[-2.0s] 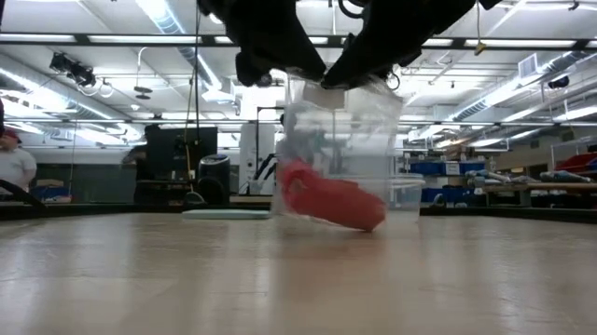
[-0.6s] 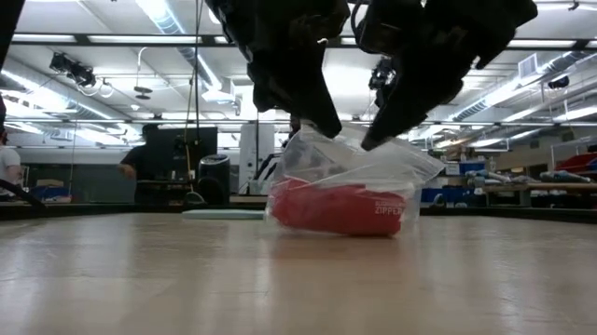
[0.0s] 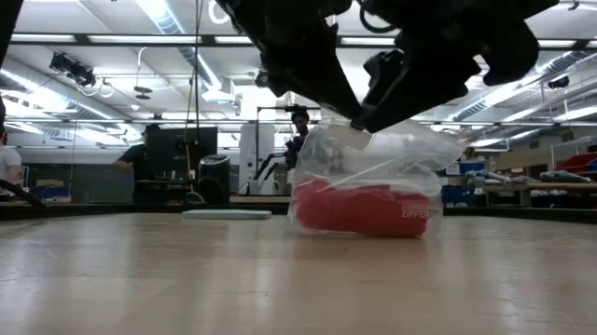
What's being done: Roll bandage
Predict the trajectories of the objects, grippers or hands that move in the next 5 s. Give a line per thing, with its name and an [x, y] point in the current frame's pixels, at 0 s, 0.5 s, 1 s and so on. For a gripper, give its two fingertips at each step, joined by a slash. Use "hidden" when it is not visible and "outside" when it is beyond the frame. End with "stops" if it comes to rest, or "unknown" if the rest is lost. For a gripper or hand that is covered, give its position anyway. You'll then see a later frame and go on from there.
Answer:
clear zipper bag: [371, 177] [379, 165] [383, 159] [378, 142] [374, 126] [385, 130] [403, 143] [405, 153] [397, 156] [399, 157] [408, 157]
red rolled bandage: [362, 209] [380, 209] [385, 209] [372, 198] [362, 186] [373, 191] [398, 207] [398, 213] [390, 210] [392, 210] [402, 209]
robot's left gripper: [357, 112]/[358, 112] [373, 66]/[374, 65] [342, 93]/[343, 92] [346, 87]/[346, 86] [346, 36]/[345, 34] [362, 55]/[362, 53] [373, 85]/[372, 84] [376, 103]/[376, 102] [377, 116]/[377, 115] [374, 118]/[374, 117] [374, 120]/[374, 119]
robot's right gripper: [365, 128]/[352, 128] [384, 139]/[365, 132] [388, 120]/[372, 119] [405, 100]/[379, 101] [402, 87]/[374, 74] [398, 81]/[369, 69] [382, 91]/[357, 81] [389, 105]/[366, 95] [388, 109]/[368, 98] [402, 124]/[386, 114] [394, 101]/[381, 95]

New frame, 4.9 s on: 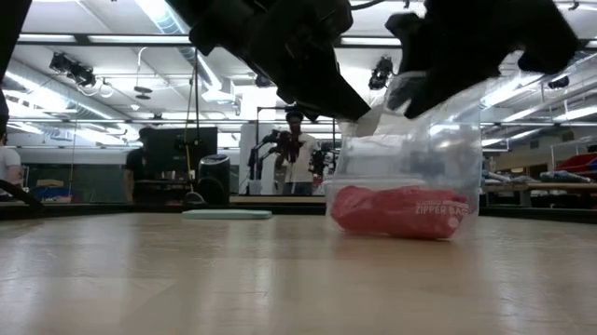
clear zipper bag: [408, 160] [408, 145] [408, 148] stops
red rolled bandage: [399, 212] [411, 197] [406, 204] [400, 212] stops
robot's left gripper: [374, 119]/[374, 118] [364, 118]/[364, 117] [354, 109]/[354, 108] [354, 109]/[354, 108] [354, 109]/[354, 108] [354, 110]/[354, 109] [352, 112]/[352, 111] stops
robot's right gripper: [405, 114]/[389, 107] [375, 81]/[364, 76] [386, 54]/[374, 54] [561, 59]/[536, 84] outside outside outside outside outside outside outside

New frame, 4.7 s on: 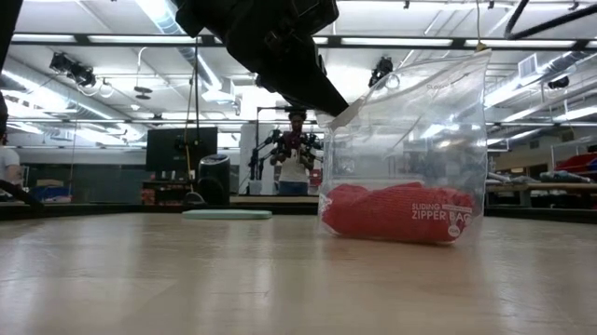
red rolled bandage: [396, 213] [398, 213] [400, 212] [401, 212] [402, 212] [400, 212] [403, 212] [410, 210] [403, 208] stops
pink rolled bandage: hidden hidden hidden [396, 11] [382, 22] [381, 15] [376, 11] [376, 25] [380, 36] [380, 37] [388, 43]
robot's left gripper: [350, 114]/[350, 114] [350, 114]/[350, 113] [355, 109]/[354, 108] [354, 109]/[354, 108] [354, 110]/[354, 109] [354, 110]/[354, 109] [359, 104]/[359, 103] [370, 90]/[370, 89] stops
robot's right gripper: outside [543, 75]/[547, 85] [414, 23]/[425, 34] [384, 13]/[393, 23] [368, 27]/[378, 39] [362, 16]/[372, 32] [359, 3]/[368, 20] [359, 35]/[366, 46] [369, 53]/[376, 55] [365, 63]/[372, 63] [375, 49]/[386, 54]

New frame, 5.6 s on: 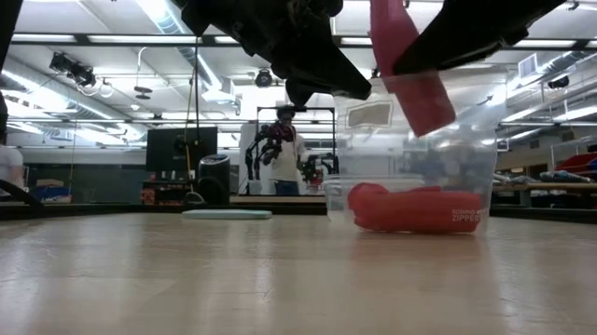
clear zipper bag: [418, 152] [409, 153] [404, 155] [393, 158] [408, 150] [413, 141] [397, 139] [399, 138] [401, 137] [403, 136] [405, 134]
red rolled bandage: [415, 208] [407, 208] [400, 208] [386, 208] [402, 205] [407, 198] [388, 192] stops
pink rolled bandage: [409, 60] [413, 65] [411, 82] [411, 96] [412, 78] [416, 67] [422, 84] [428, 93] [434, 102] [437, 109] [430, 107]
robot's left gripper: [368, 91]/[369, 89] [365, 95]/[366, 93] [365, 94]/[366, 92] [366, 93]/[366, 91] [373, 82]/[373, 80] [379, 65]/[379, 63] [377, 60]/[378, 57] [378, 57]/[378, 54] stops
robot's right gripper: [396, 74]/[402, 77] [405, 65]/[410, 69] [412, 76]/[412, 82] [419, 92]/[412, 100] [431, 89]/[421, 97] [434, 70]/[425, 79] [445, 72]/[435, 84] [447, 61]/[427, 77] [457, 17]/[436, 43] [491, 39]/[472, 54] [453, 55]/[439, 68]

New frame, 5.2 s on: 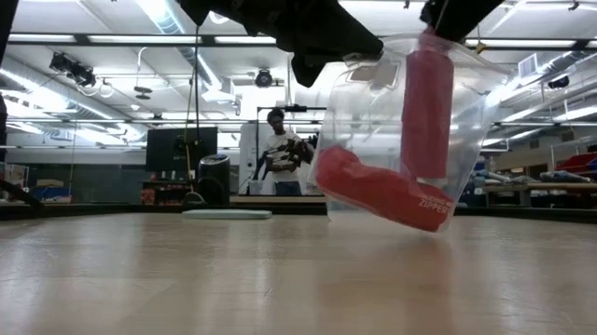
clear zipper bag: [406, 133] [400, 134] [407, 136] [403, 123] [423, 118] [399, 125] [392, 116] [417, 96] [441, 76] [448, 71] [439, 78]
red rolled bandage: [383, 189] [381, 192] [394, 194] [385, 169] [418, 172] [369, 181] [356, 166] [395, 144] [434, 123] [447, 120] [436, 135]
pink rolled bandage: [427, 106] [409, 116] [412, 132] [415, 114] [444, 95] [417, 106] [405, 95] [435, 66] [466, 37] [477, 32] [471, 49]
robot's left gripper: [380, 50]/[381, 48] [383, 46]/[383, 44] [380, 54]/[381, 51] [383, 44]/[383, 41] [383, 39]/[383, 36] [383, 38]/[384, 36] [384, 37]/[384, 35] [387, 27]/[388, 24] [391, 22]/[392, 18] [399, 3]/outside outside
robot's right gripper: [432, 58]/[419, 71] [380, 75]/[371, 87] [393, 101]/[382, 111] [391, 79]/[383, 89] [426, 43]/[415, 55] [430, 41]/[417, 54] [372, 98]/[362, 107] [360, 71]/[356, 76] [393, 7]/[391, 17] [493, 12]/[476, 27] [536, 28]/[510, 44]

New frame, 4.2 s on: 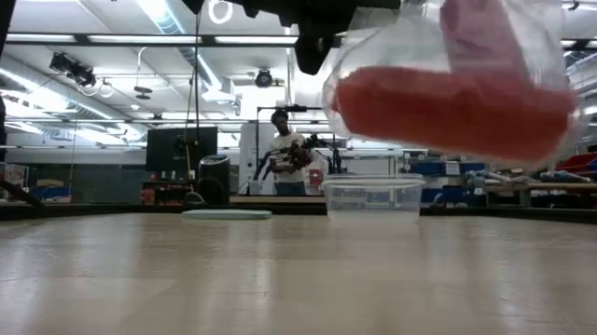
clear zipper bag: [452, 67] [443, 74] [435, 81] [425, 89] [447, 105] [441, 112] [403, 110] [388, 116] [393, 123] [398, 125] [406, 127]
red rolled bandage: [452, 113] [442, 127] [431, 141] [414, 154] [453, 173] [459, 182] [422, 177] [412, 174] [422, 174] [428, 173] [438, 175]
pink rolled bandage: [480, 23] [474, 40] [468, 57] [457, 69] [465, 79] [453, 86] [415, 87] [386, 98] [383, 109] [389, 116] [398, 125]
robot's left gripper: [398, 8]/[398, 4] [399, 2]/outside outside outside [397, 9]/outside [394, 12]/outside [382, 43]/[394, 16] [345, 88]/[353, 70] [324, 80]/[327, 56] [357, 61]/[367, 44] [354, 124]/[362, 113]
robot's right gripper: [407, 9]/[403, 18] [525, 6]/[502, 23] [523, 38]/[499, 53] [512, 59]/[511, 60] [519, 55]/[519, 56] [489, 63]/[489, 63] [437, 66]/[437, 66] [415, 67]/[415, 67] [414, 65]/[414, 65] [415, 65]/[415, 65] [421, 67]/[421, 67]

